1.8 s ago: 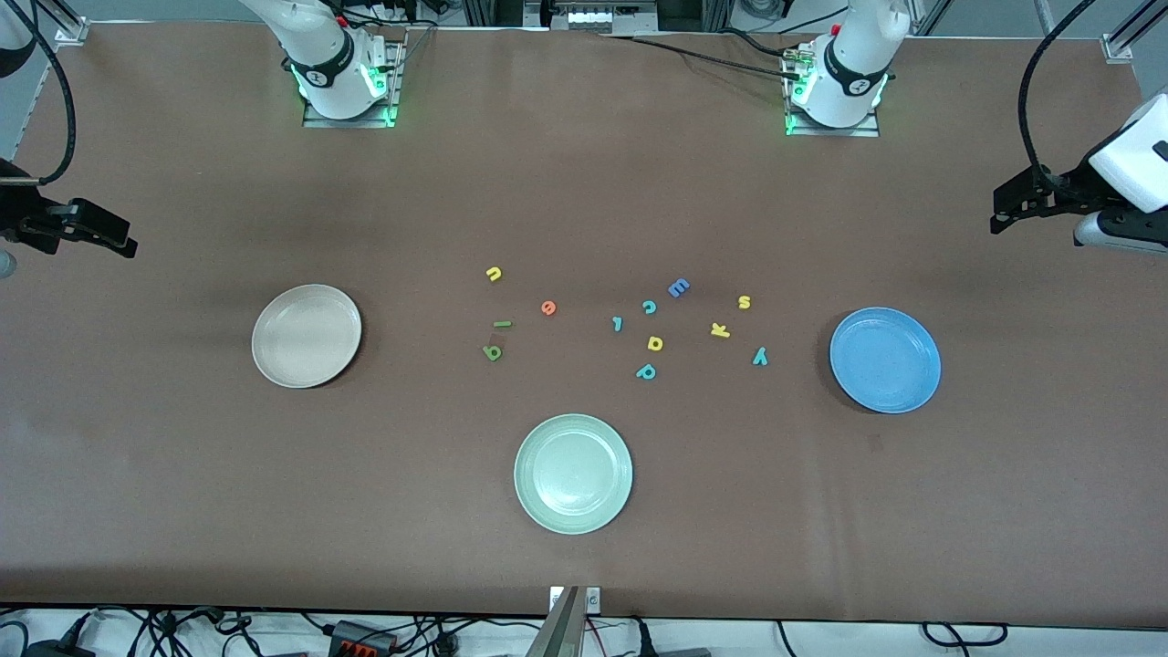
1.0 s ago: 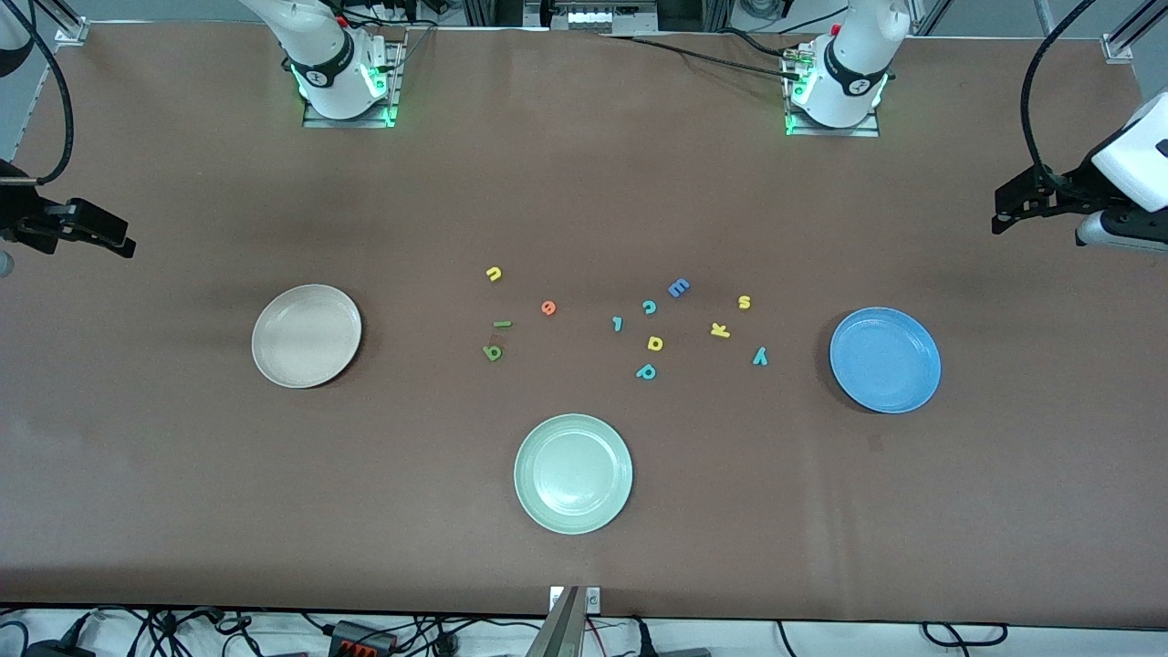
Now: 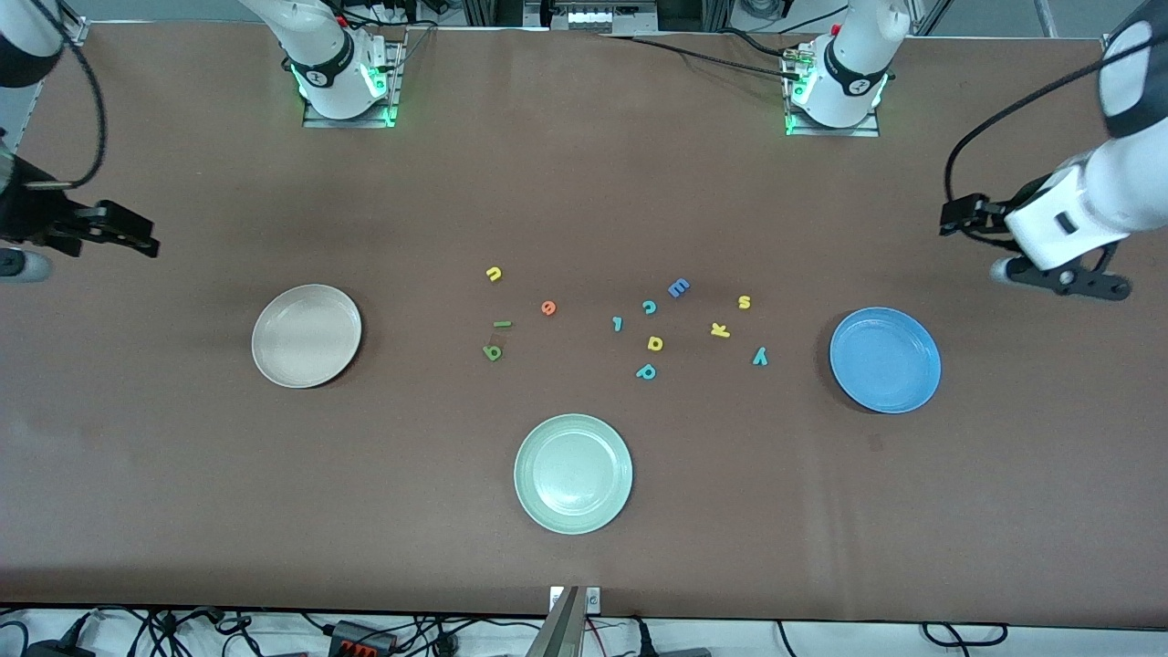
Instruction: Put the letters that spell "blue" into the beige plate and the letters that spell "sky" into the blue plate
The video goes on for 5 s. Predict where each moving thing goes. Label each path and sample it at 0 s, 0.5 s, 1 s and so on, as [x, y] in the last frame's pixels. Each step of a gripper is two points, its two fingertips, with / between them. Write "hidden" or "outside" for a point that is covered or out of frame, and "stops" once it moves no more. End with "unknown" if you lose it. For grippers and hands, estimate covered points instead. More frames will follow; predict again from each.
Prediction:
robot's left gripper: [944, 230]/[1011, 242] [857, 298]/[915, 312] [784, 337]/[834, 350] [750, 346]/[796, 358] [747, 353]/[793, 365] [755, 360]/[787, 370] [762, 365]/[775, 369] [771, 370]/[783, 373] [839, 366]/[853, 368] [873, 364]/[902, 371] [783, 354]/[834, 360]
robot's right gripper: [86, 251]/[157, 251] [258, 292]/[321, 285] [378, 335]/[431, 321] [452, 352]/[493, 338] [464, 355]/[500, 342] [476, 359]/[508, 345] [481, 359]/[504, 350] [484, 362]/[496, 357] [372, 377]/[387, 374] [308, 333]/[322, 333] [299, 330]/[324, 330]

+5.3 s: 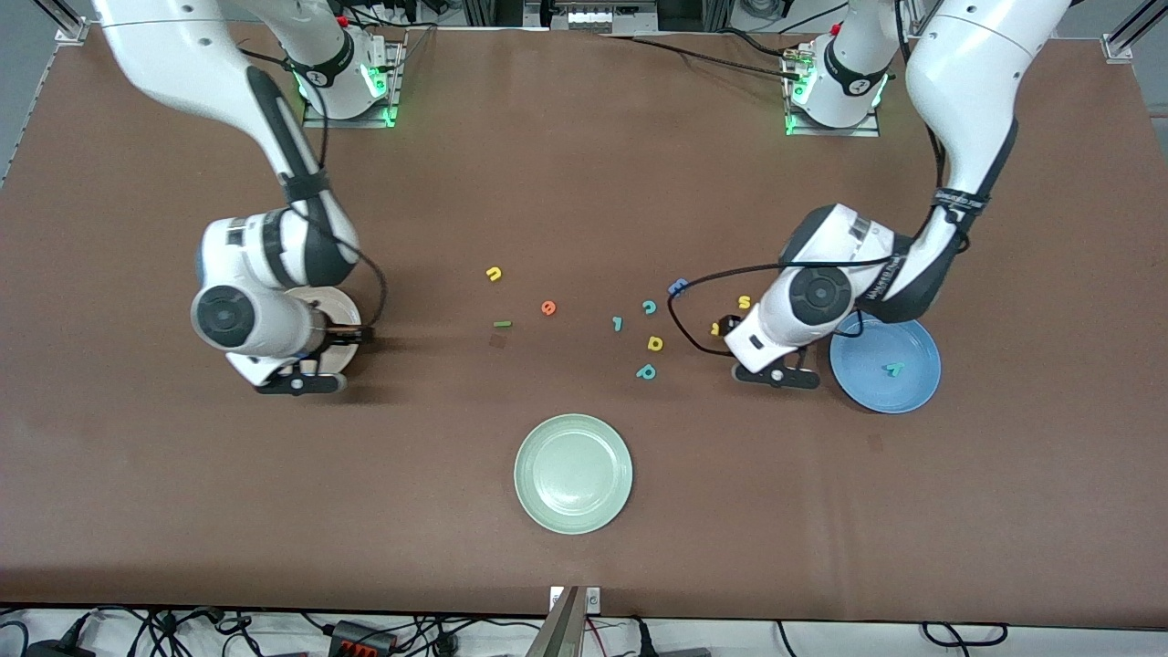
yellow letter k: [719, 330] hidden hidden hidden hidden hidden hidden hidden hidden hidden [867, 336]
robot's left gripper: [735, 336]/[786, 341] [697, 323]/[744, 332] [701, 330]/[746, 339] [703, 331]/[743, 341] [706, 333]/[738, 341] [713, 334]/[731, 339] [768, 336]/[788, 340] [884, 343]/[904, 350] [866, 333]/[886, 341] [832, 323]/[878, 342] [745, 291]/[793, 303]
robot's right gripper: [315, 339]/[358, 339] [411, 336]/[457, 318] [454, 346]/[482, 308] [482, 346]/[497, 304] [492, 340]/[499, 315] [498, 335]/[502, 319] [502, 330]/[503, 325] [471, 348]/[473, 343] [367, 339]/[371, 335] [322, 327]/[326, 324] [329, 325]/[337, 320]

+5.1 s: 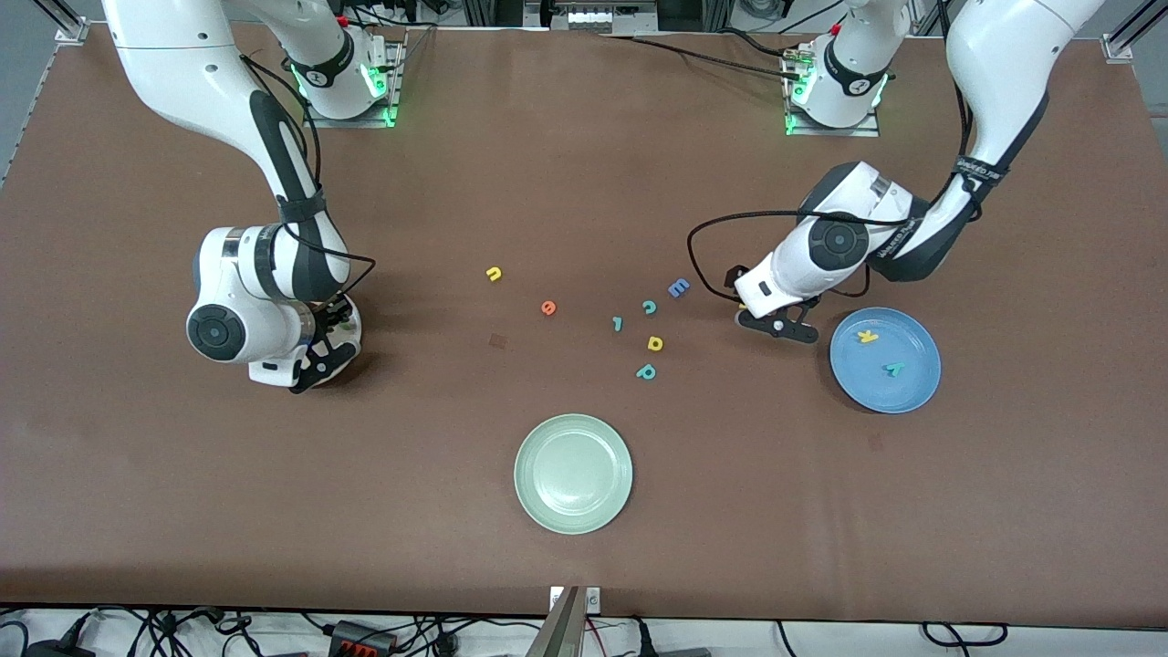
robot's left gripper: [737, 289]/[784, 302] [733, 294]/[778, 305] [730, 297]/[771, 307] [741, 302]/[755, 306] [760, 310]/[771, 312] [827, 326]/[840, 330] [855, 354]/[867, 357] [848, 358]/[888, 369] [903, 353]/[967, 363] [966, 307]/[1040, 313] [1007, 262]/[1083, 269]
robot's right gripper: [329, 328]/[343, 318] [349, 328]/[395, 313] [400, 303]/[448, 309] [444, 282]/[485, 306] [479, 261]/[511, 293] [477, 256]/[505, 290] [485, 256]/[510, 290] [484, 254]/[508, 287] [488, 260]/[505, 284] [494, 269]/[501, 278] [490, 278]/[498, 287]

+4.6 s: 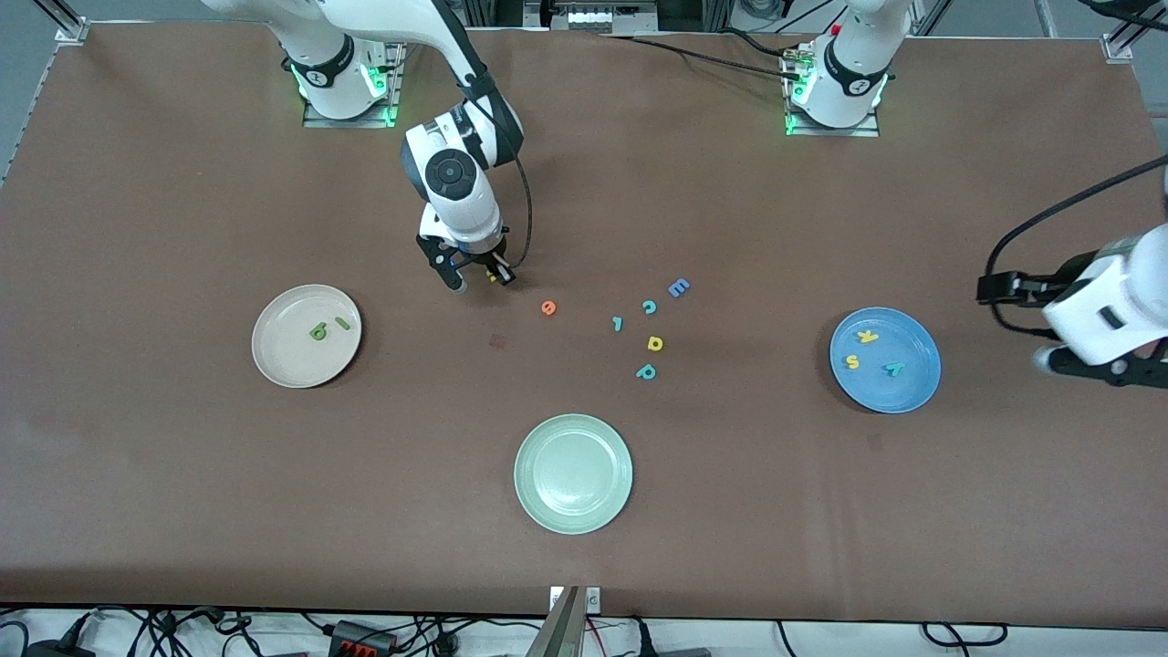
yellow letter u: [493, 274] [478, 291] [376, 325] hidden hidden hidden hidden [283, 332] stops
robot's left gripper: [984, 297]/[1060, 305] [1012, 262]/[1088, 266] [994, 286]/[1070, 286] [985, 270]/[1060, 270] [980, 242]/[1054, 242] [983, 242]/[1058, 244] [986, 246]/[1063, 250] [981, 245]/[1058, 250] stops
robot's right gripper: [494, 269]/[501, 278] [479, 287]/[487, 296] [375, 319]/[386, 326] [276, 328]/[288, 332] [267, 325]/[300, 336] [342, 342]/[392, 344] [452, 325]/[501, 321] [501, 309]/[546, 319] [532, 304]/[572, 326] [536, 301]/[570, 323] [542, 306]/[565, 321]

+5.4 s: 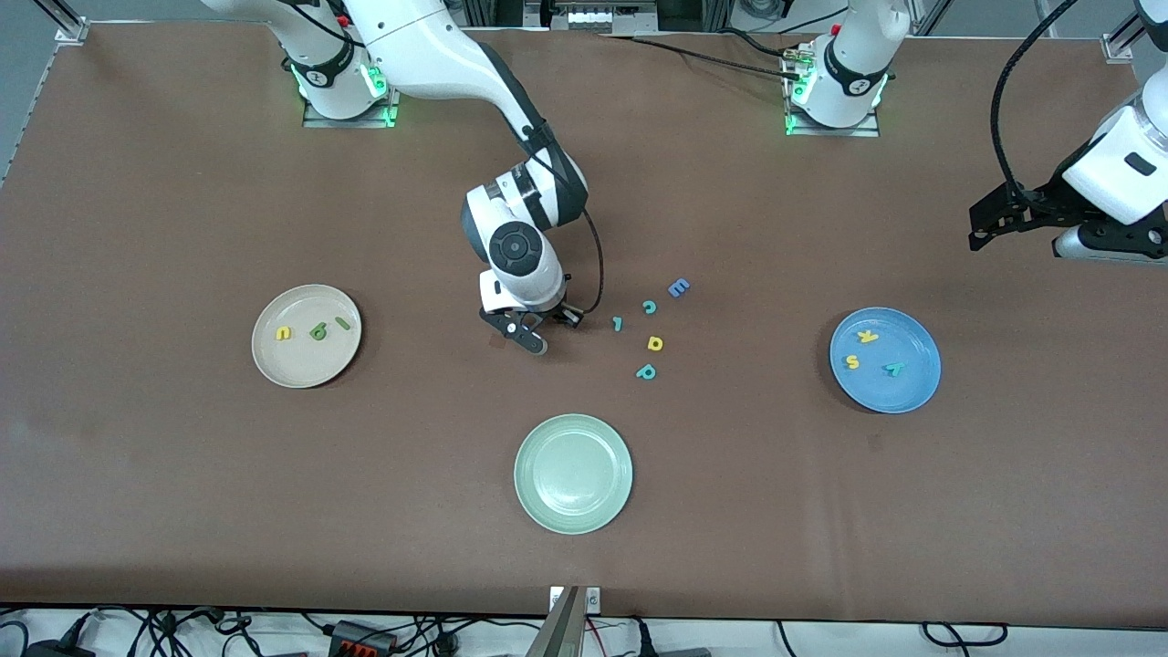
robot's right gripper: [549, 310]/[561, 318] [534, 320]/[546, 328] [403, 348]/[417, 354] [308, 337]/[322, 340] [299, 324]/[328, 330] [223, 323]/[278, 334] [208, 327]/[265, 338] [175, 324]/[240, 327] [30, 294]/[100, 298] [36, 284]/[111, 284] [54, 255]/[127, 256]

